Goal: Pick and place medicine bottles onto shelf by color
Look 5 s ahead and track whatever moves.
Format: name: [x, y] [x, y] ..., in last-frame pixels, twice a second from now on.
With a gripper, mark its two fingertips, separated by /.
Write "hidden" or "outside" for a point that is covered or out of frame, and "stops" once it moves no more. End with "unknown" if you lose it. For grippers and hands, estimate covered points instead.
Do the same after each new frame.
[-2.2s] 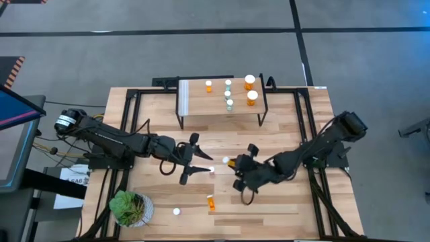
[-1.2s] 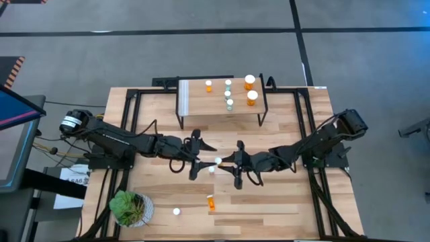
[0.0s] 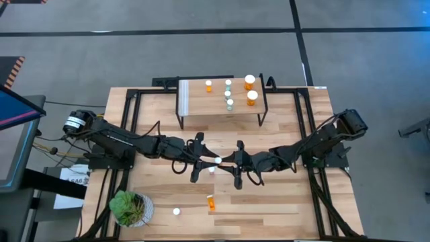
small orange medicine bottle: [218, 162] [218, 157] [213, 127] [207, 100] stops
robot's left gripper: [219, 158]/[219, 164] [219, 157]/[219, 162] [213, 118]/[215, 123] [206, 94]/[209, 98] [206, 95]/[209, 99] [206, 92]/[209, 95] [208, 93]/[211, 96] [206, 94]/[211, 99] [206, 93]/[211, 99] [209, 104]/[212, 112] [206, 121]/[209, 127]
robot's right gripper: [217, 166]/[218, 160] [217, 170]/[219, 160] [223, 169]/[225, 157] [223, 168]/[225, 156] [223, 168]/[225, 156] [223, 167]/[225, 155] [223, 167]/[225, 155] [223, 167]/[225, 155] [223, 167]/[225, 156] [225, 160]/[229, 148] [233, 149]/[240, 140]

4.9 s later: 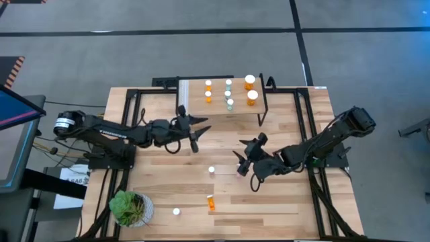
robot's right gripper: [232, 150]/[240, 139] [233, 143]/[234, 143] [231, 128]/[231, 127] [229, 125]/[229, 125] [231, 118]/[231, 118] [234, 113]/[234, 113] [233, 110]/[233, 110] [232, 109]/[232, 109] [234, 106]/[234, 106] stops

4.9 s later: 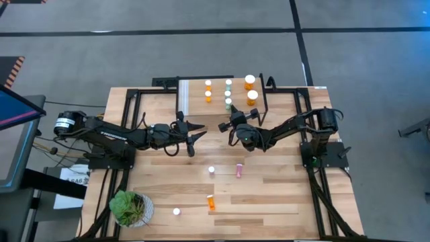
small orange medicine bottle: [211, 203] [211, 203] [211, 203] [211, 203] [211, 203] [211, 203] [211, 203] [211, 203] [212, 203] [216, 198] [227, 172]
robot's left gripper: [205, 127]/[207, 131] [205, 127]/[207, 131] [205, 128]/[207, 133] [202, 136]/[203, 141] [196, 147]/[196, 153] [194, 149]/[194, 155] [193, 149]/[194, 155] [193, 150]/[194, 155] [193, 150]/[194, 156] [193, 152]/[194, 157] [201, 162]/[200, 168]
robot's right gripper: [232, 105]/[232, 105] [231, 106]/[231, 106] [230, 133]/[230, 133] [236, 188]/[236, 188] [218, 208]/[220, 201] [211, 210]/[216, 200] [211, 208]/[216, 198] [214, 209]/[218, 200] [218, 208]/[220, 202] [216, 201]/[217, 195] [223, 174]/[224, 168]

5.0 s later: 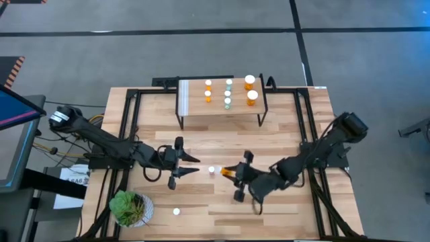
small orange medicine bottle: [227, 172] [219, 168] [218, 169] [218, 169] [218, 168] [217, 159] [212, 127] [208, 109] [206, 105] [207, 106] [210, 108]
robot's left gripper: [201, 162]/[200, 168] [206, 158]/[205, 171] [214, 159]/[214, 173] [216, 159]/[215, 171] [216, 162]/[216, 168] [213, 157]/[213, 162] [207, 116]/[210, 120] [206, 105]/[209, 109] [205, 102]/[208, 106] [205, 101]/[207, 105] [209, 103]/[211, 107]
robot's right gripper: [223, 174]/[224, 168] [217, 171]/[218, 166] [217, 173]/[218, 167] [217, 173]/[218, 167] [217, 173]/[218, 166] [219, 177]/[221, 164] [225, 173]/[227, 160] stops

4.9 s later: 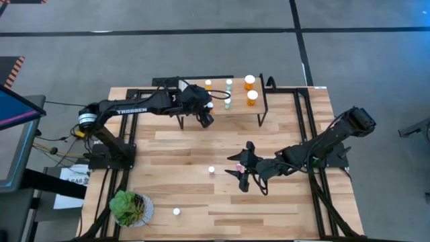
pink medicine bottle: [239, 171] [239, 171] [239, 171] [239, 171] [239, 171] [239, 171] [239, 171] [236, 167] [238, 165] [233, 171] [212, 177]
robot's left gripper: [208, 104]/[211, 107] [207, 103]/[209, 106] [205, 102]/[209, 109] [203, 99]/[208, 107] [194, 110]/[198, 120] [197, 150]/[198, 161] [196, 152]/[197, 163] stops
robot's right gripper: [225, 171]/[228, 158] [225, 171]/[228, 159] [225, 171]/[228, 159] [225, 171]/[228, 159] [232, 167]/[238, 157] [237, 177]/[243, 168] [237, 181]/[244, 174] [234, 172]/[242, 166] [239, 170]/[244, 166] [233, 176]/[236, 172] [214, 182]/[216, 176]

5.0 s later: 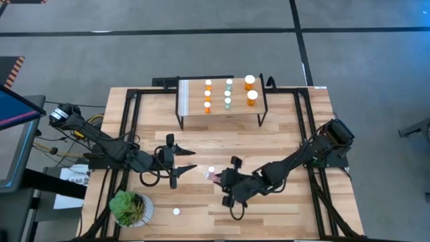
pink medicine bottle: [212, 177] [210, 179] [207, 182] [204, 182] [203, 178] [203, 178] [203, 178] [203, 177] [202, 169] [196, 134] [189, 94]
robot's left gripper: [196, 154]/[197, 165] [198, 168]/[197, 179] [200, 169]/[198, 182] [200, 173]/[197, 188] [201, 169]/[198, 184] [201, 169]/[199, 183] [200, 173]/[199, 182] [200, 174]/[199, 179] [200, 171]/[199, 176] [193, 128]/[195, 133] [185, 86]/[188, 90]
robot's right gripper: [214, 182]/[216, 176] [206, 185]/[207, 178] [206, 185]/[207, 178] [205, 184]/[206, 177] [205, 182]/[206, 175] [205, 183]/[206, 176] [205, 183]/[206, 176] [205, 183]/[206, 176] [208, 187]/[209, 174] [216, 185]/[218, 172] [216, 185]/[218, 172]

